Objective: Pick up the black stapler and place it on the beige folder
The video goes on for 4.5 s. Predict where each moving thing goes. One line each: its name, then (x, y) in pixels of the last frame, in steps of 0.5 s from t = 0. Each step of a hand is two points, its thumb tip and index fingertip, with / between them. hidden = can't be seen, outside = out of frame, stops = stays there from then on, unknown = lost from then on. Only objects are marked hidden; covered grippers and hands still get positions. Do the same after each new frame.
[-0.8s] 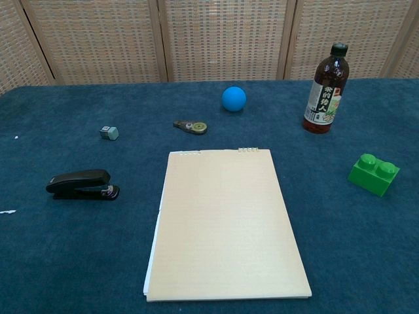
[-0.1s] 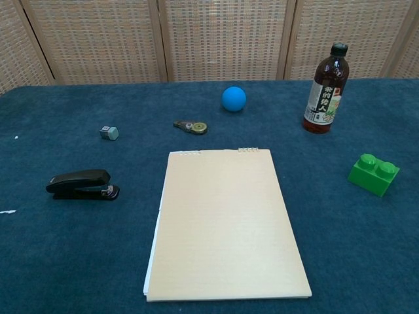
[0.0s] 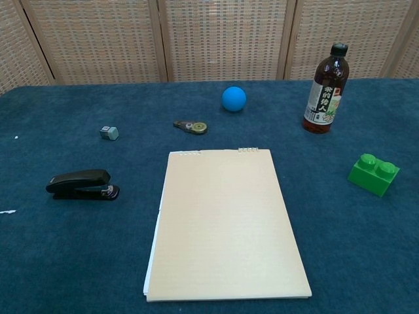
black stapler: (83, 185) (83, 185) (83, 185) (83, 185) (84, 186) (113, 170) (173, 175) (200, 192) (198, 196) (197, 197)
silver robot hand: outside outside (17, 171)/(34, 133) (45, 184)/(61, 148) (85, 195)/(87, 167) (127, 182)/(120, 159) (181, 191)/(177, 167) (203, 208)/(204, 184) (196, 208)/(212, 178) (169, 165)/(199, 112)

